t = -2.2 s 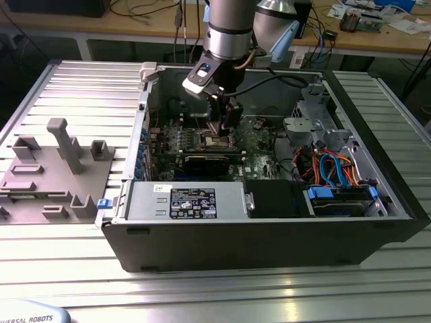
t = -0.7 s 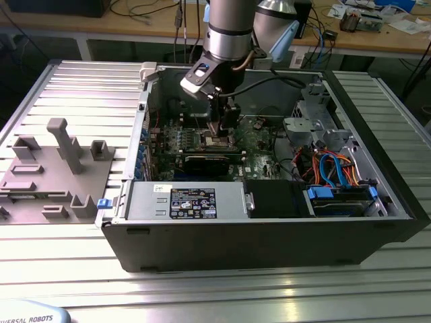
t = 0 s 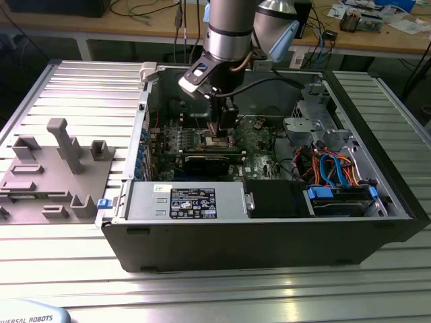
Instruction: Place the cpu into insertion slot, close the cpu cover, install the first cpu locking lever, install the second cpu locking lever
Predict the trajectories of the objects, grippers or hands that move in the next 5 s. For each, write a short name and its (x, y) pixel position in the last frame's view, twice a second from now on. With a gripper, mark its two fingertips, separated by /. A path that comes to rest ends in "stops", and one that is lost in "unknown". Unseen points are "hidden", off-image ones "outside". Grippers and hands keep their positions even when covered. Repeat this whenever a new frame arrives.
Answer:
square silver CPU: (215, 127) (215, 128) (215, 128) (215, 128) (215, 129) (215, 129) (215, 130) (216, 132) (216, 133) stops
gripper: (221, 136)/(216, 124) (219, 137)/(216, 124) (219, 137)/(217, 125) (219, 137)/(217, 125) (218, 138)/(217, 126) (218, 138)/(217, 126) (218, 139)/(217, 127) (218, 140)/(217, 127) (218, 141)/(216, 129) (216, 145)/(215, 133) (216, 144)/(215, 132)

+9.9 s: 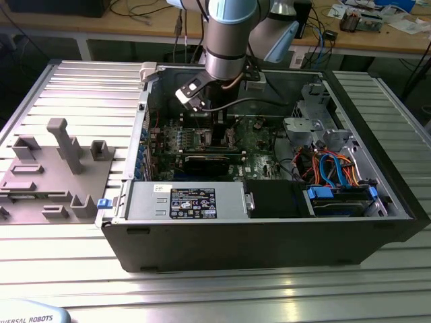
gripper: (215, 144)/(214, 130) (215, 145)/(214, 131) (215, 145)/(214, 131) (215, 144)/(214, 130) (215, 141)/(215, 127) (215, 140)/(215, 128) (215, 139)/(215, 134) (216, 133)/(216, 133) (216, 130)/(216, 130) (216, 127)/(216, 126) (217, 122)/(217, 122)

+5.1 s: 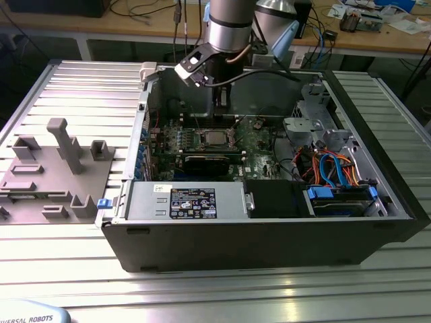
gripper: (217, 122)/(217, 122) (217, 118)/(217, 118) (217, 117)/(217, 117) (218, 117)/(218, 117) (219, 117)/(219, 117) (221, 117)/(221, 117) (223, 117)/(222, 117) stops

